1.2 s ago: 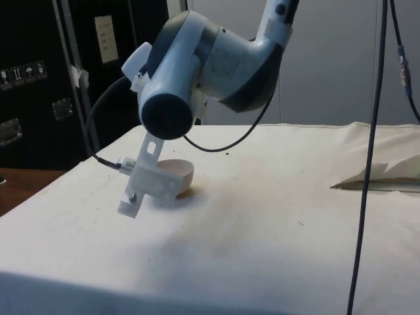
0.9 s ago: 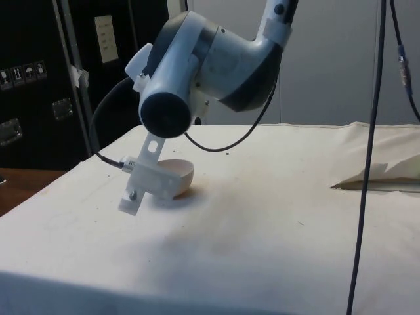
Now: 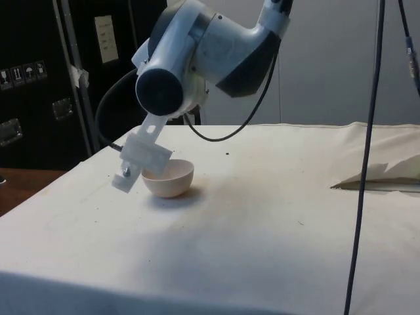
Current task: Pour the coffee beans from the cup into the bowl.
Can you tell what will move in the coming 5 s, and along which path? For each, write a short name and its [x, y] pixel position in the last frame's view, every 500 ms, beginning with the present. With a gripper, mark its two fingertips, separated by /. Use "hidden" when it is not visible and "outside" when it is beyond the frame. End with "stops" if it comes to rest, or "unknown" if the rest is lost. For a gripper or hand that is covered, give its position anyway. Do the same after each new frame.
small brown cup: [191, 98] [194, 96] [196, 98] [198, 101] [201, 104] [206, 110] [210, 116] [214, 120] [217, 124] [220, 127] [224, 129]
robot gripper: [191, 96]/[194, 93] [194, 93]/[196, 90] [196, 94]/[199, 91] [198, 96]/[201, 94] [201, 99]/[203, 97] [206, 105]/[209, 102] [210, 110]/[213, 107] [214, 114]/[217, 112] [217, 118]/[220, 116] [220, 121]/[223, 119] [224, 123]/[226, 121]

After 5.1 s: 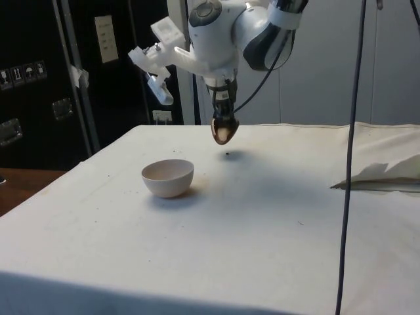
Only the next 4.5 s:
small brown cup: [224, 130] [227, 132] [230, 135] [229, 137] [229, 140] [230, 143] [231, 146] [233, 150] stops
robot gripper: [224, 123]/[227, 121] [228, 126]/[231, 124] [232, 129]/[234, 127] [232, 132]/[235, 130] [233, 135]/[235, 133] [233, 138]/[236, 136] [234, 141]/[237, 139] [232, 144]/[236, 140] stops

